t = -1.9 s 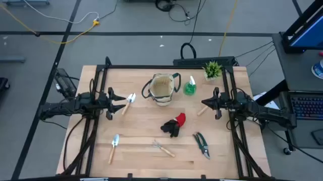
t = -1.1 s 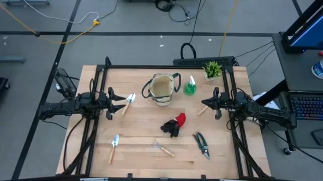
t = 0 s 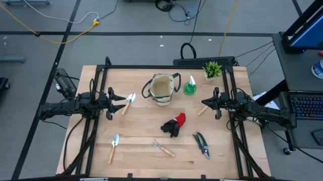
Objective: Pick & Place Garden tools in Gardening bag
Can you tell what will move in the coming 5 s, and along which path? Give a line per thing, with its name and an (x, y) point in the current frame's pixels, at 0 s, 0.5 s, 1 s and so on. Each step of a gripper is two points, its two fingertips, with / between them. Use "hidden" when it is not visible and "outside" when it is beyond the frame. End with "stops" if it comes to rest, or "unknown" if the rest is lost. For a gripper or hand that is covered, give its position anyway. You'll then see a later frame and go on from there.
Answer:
robot's right gripper: (201, 103)/(201, 103) (201, 103)/(201, 103) (201, 102)/(201, 102) (203, 98)/(203, 98) (204, 90)/(204, 88) (195, 86)/(196, 82) (192, 82)/(195, 76) (191, 83)/(197, 80) (190, 83)/(196, 80) (188, 85)/(194, 82) (188, 84)/(194, 82)

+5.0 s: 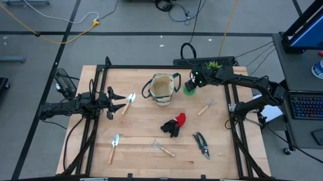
green spray bottle: (190, 87) (189, 86) (189, 84) (190, 75) (187, 70) (173, 75) (163, 89) (161, 101) (159, 103) (157, 97) (157, 98)
robot's right gripper: (188, 84)/(194, 82) (189, 83)/(191, 82) (190, 82)/(191, 82) (194, 72)/(195, 71) (193, 71)/(193, 70) (181, 78)/(181, 77) (175, 92)/(174, 90) (177, 106)/(176, 105) (175, 101)/(174, 99) (175, 95)/(174, 93) (177, 94)/(176, 92)

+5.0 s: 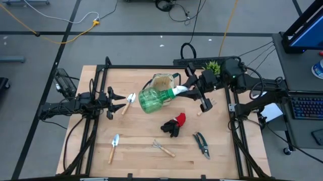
green spray bottle: (157, 98) (162, 80) (172, 68) (186, 76) (194, 95) (193, 99) (180, 92) (171, 85) (166, 80) (163, 78) (162, 80)
robot's right gripper: (177, 94)/(176, 92) (172, 79)/(172, 78) (182, 67)/(183, 66) (194, 76)/(195, 75) (200, 93)/(201, 92) (198, 97)/(199, 96) (188, 92)/(187, 90) (177, 73)/(177, 72) (172, 70)/(172, 68) (171, 77)/(171, 76) (168, 81)/(169, 79)

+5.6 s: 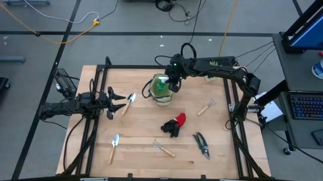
robot's right gripper: (165, 82)/(166, 81) (165, 79)/(165, 78) (167, 81)/(167, 79) (167, 81)/(168, 80) (166, 81)/(167, 79) (166, 79)/(166, 76) (167, 73)/(169, 69) (170, 75)/(171, 71) (176, 109)/(175, 105) (181, 122)/(178, 118) (180, 127)/(176, 118)

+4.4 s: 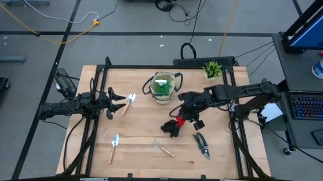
red and black gardening gloves: (174, 125) (174, 125) (174, 125) (174, 125) (174, 125) (174, 125) (173, 124) (171, 123) (169, 122) (165, 115) (170, 88)
robot's right gripper: (181, 121)/(179, 117) (181, 128)/(177, 120) (182, 128)/(176, 119) (185, 128)/(179, 120) (185, 125)/(179, 117) (183, 126)/(177, 119) (182, 125)/(177, 117) (181, 124)/(178, 118) (178, 120)/(177, 118) (173, 114)/(173, 112) (177, 84)/(178, 82)

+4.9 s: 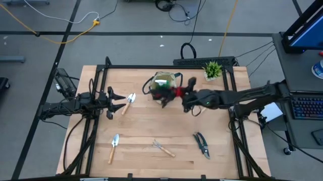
red and black gardening gloves: (167, 94) (184, 63) (201, 57) (207, 56) (193, 63) (178, 74) (167, 81) (162, 81) (159, 76) (158, 84) (157, 96)
robot's left gripper: (126, 98)/(126, 104) (126, 98)/(126, 104) (126, 98)/(126, 104) (126, 98)/(126, 104) (126, 98)/(126, 104) (126, 98)/(126, 104) (126, 98)/(126, 104) (126, 98)/(126, 104) (126, 98)/(126, 104) (124, 95)/(123, 101) (111, 87)/(108, 93)
robot's right gripper: (175, 90)/(175, 88) (188, 67)/(189, 65) (194, 67)/(195, 65) (198, 68)/(197, 66) (191, 71)/(191, 69) (177, 83)/(178, 81) (172, 88)/(172, 86) (170, 80)/(170, 78) (166, 70)/(166, 69) (164, 76)/(163, 75) (161, 88)/(160, 88)

